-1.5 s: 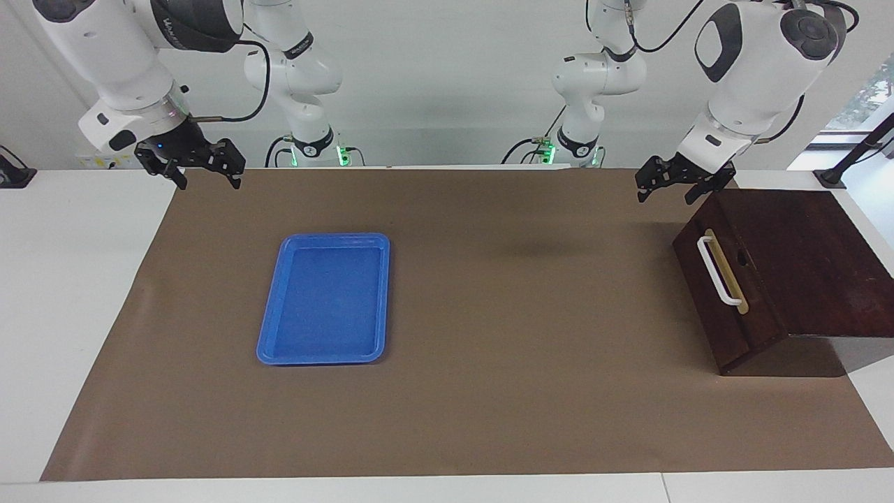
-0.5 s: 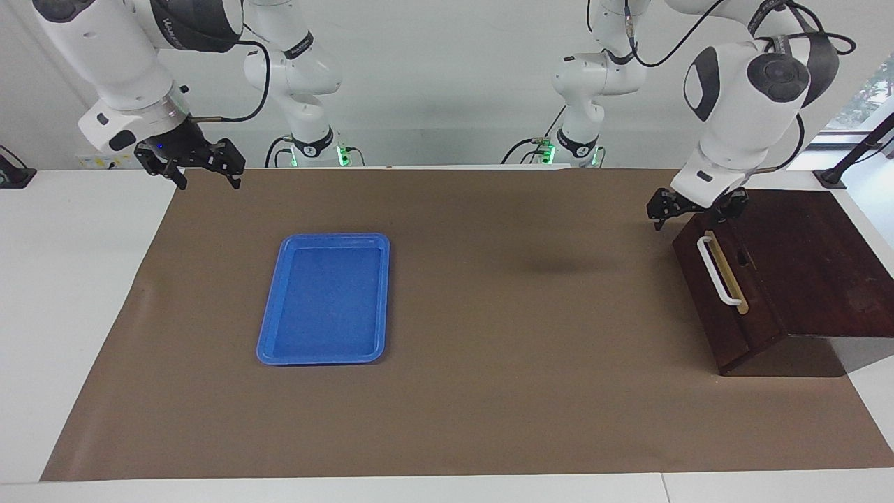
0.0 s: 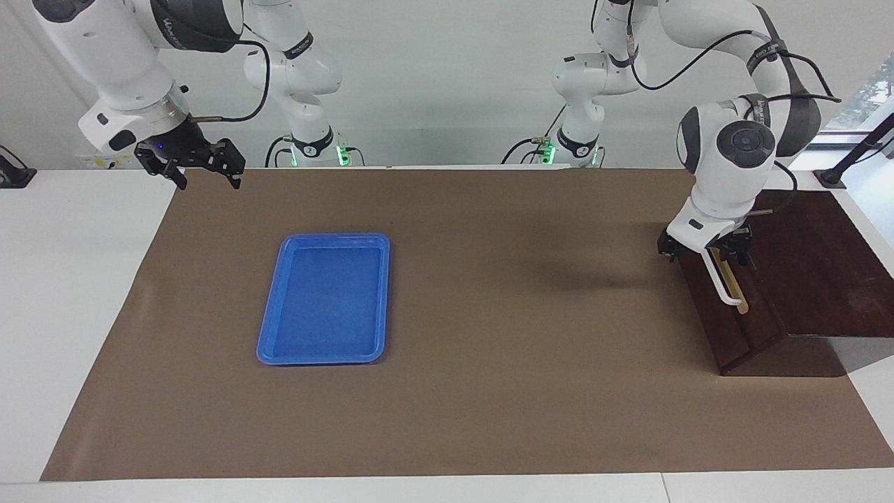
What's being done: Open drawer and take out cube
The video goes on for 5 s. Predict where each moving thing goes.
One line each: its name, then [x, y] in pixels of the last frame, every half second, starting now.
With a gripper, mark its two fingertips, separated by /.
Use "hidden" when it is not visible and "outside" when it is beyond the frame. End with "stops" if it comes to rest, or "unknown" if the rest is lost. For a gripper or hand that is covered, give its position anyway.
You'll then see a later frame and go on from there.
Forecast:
wooden drawer with white handle: [775, 275] [775, 275] [775, 275] [737, 276] [720, 277] stops
robot's left gripper: [674, 260]/[722, 258] [676, 272]/[722, 270] [670, 275]/[715, 274] [631, 276]/[675, 279] [613, 274]/[657, 280] [618, 256]/[666, 260] [642, 261]/[687, 253] [706, 271]/[721, 241] [707, 280]/[707, 246] [713, 287]/[709, 252] [712, 293]/[703, 259]

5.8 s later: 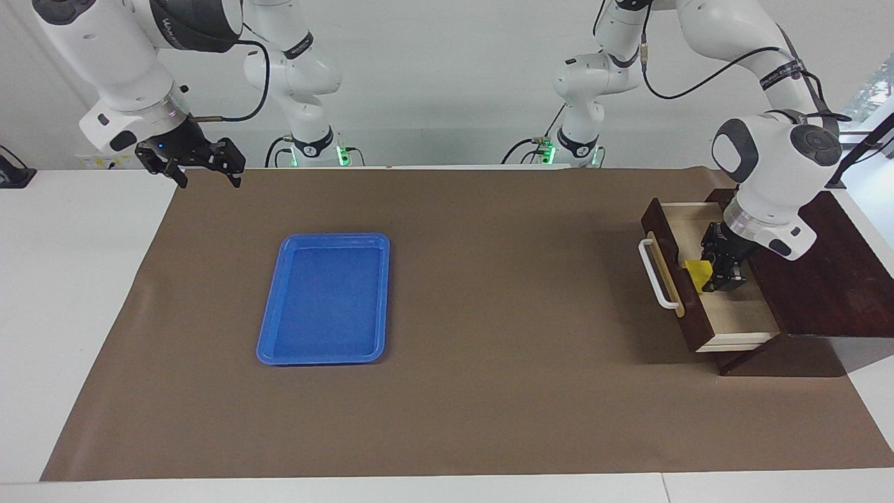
yellow cube: [700, 275] [692, 260] [634, 261] [590, 261] [572, 262] [566, 264] [563, 265] [561, 266] stops
robot's left gripper: [709, 289]/[703, 269] [709, 274]/[703, 251] [651, 278]/[644, 254] [603, 274]/[594, 250] [589, 275]/[579, 251] [584, 276]/[574, 253] [580, 278]/[571, 255] [579, 279]/[570, 256] [578, 280]/[569, 258] [577, 280]/[568, 257] [571, 276]/[563, 253]
robot's right gripper: [186, 184]/[236, 183] [188, 183]/[238, 183] [221, 187]/[263, 189] [314, 196]/[338, 213] [404, 217]/[419, 245] [468, 229]/[481, 262] [500, 237]/[510, 273] [516, 240]/[528, 278] [524, 241]/[539, 277] [529, 247]/[544, 284] [536, 251]/[551, 287]

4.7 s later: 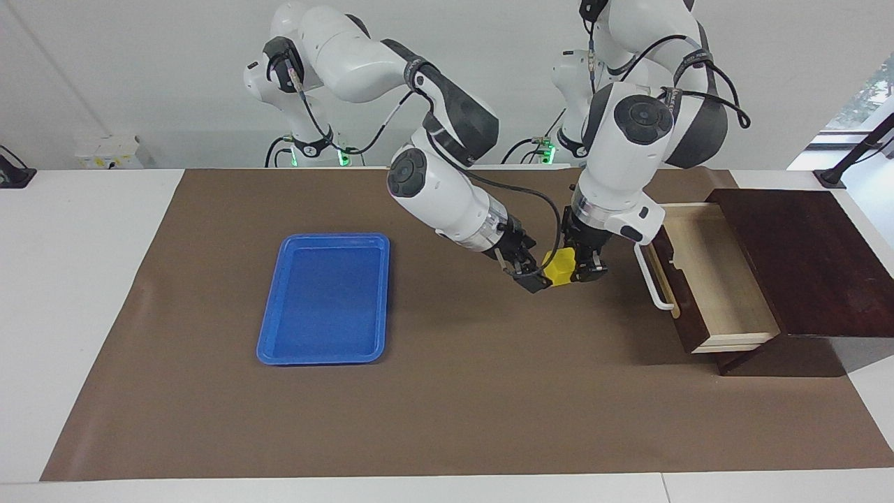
wooden drawer with white handle: [714, 277] [714, 277] [714, 277] [714, 277] [714, 277] [714, 277] [714, 277] [714, 277] [714, 277] [749, 276] [771, 275]
yellow cube: [559, 267] [553, 259] [552, 250] [555, 240] [555, 240] [555, 240] [555, 242] [498, 266] [386, 285] [327, 282] [308, 283]
robot's left gripper: [576, 279]/[567, 257] [568, 274]/[560, 251] [565, 266]/[557, 244] [570, 254]/[562, 233] [569, 257]/[560, 236] [568, 256]/[558, 235] [573, 260]/[561, 224] [618, 275]/[606, 239] [651, 286]/[640, 251] [692, 289]/[682, 255] [740, 286]/[730, 252]
robot's right gripper: [533, 248]/[548, 284] [540, 248]/[556, 283] [540, 241]/[558, 276] [541, 236]/[558, 266] [542, 238]/[557, 265] [543, 239]/[554, 259] [542, 238]/[553, 258] [491, 259]/[499, 282] [379, 278]/[384, 302] [301, 272]/[305, 292] [305, 277]/[308, 296]

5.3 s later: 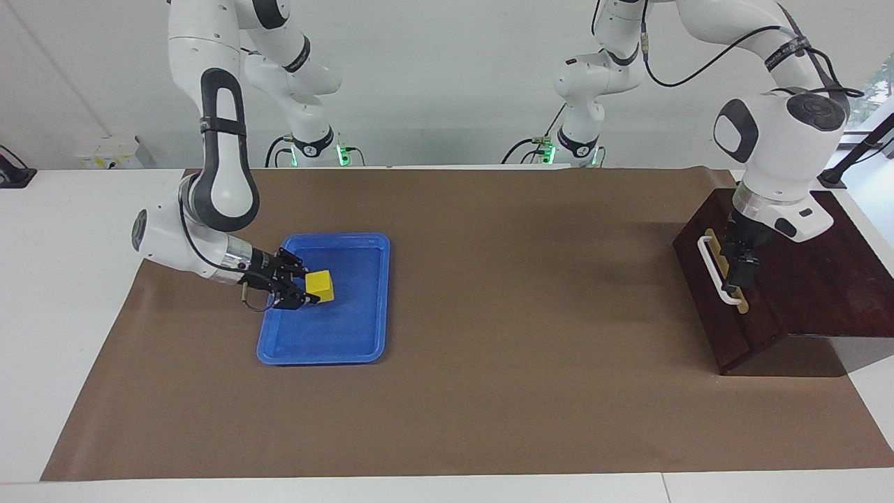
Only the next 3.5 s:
robot's left gripper: [729, 288]/[727, 256] [658, 251]/[680, 223] [643, 207]/[689, 200] [659, 204]/[706, 201] [654, 202]/[699, 200] [651, 203]/[696, 199] [647, 198]/[692, 196] [646, 196]/[691, 197]
robot's right gripper: [316, 281]/[318, 300] [328, 282]/[329, 301] [328, 284]/[328, 303] [331, 273]/[330, 305] [307, 250]/[312, 281] [226, 234]/[260, 249] [164, 183]/[215, 186] [172, 172]/[223, 172]

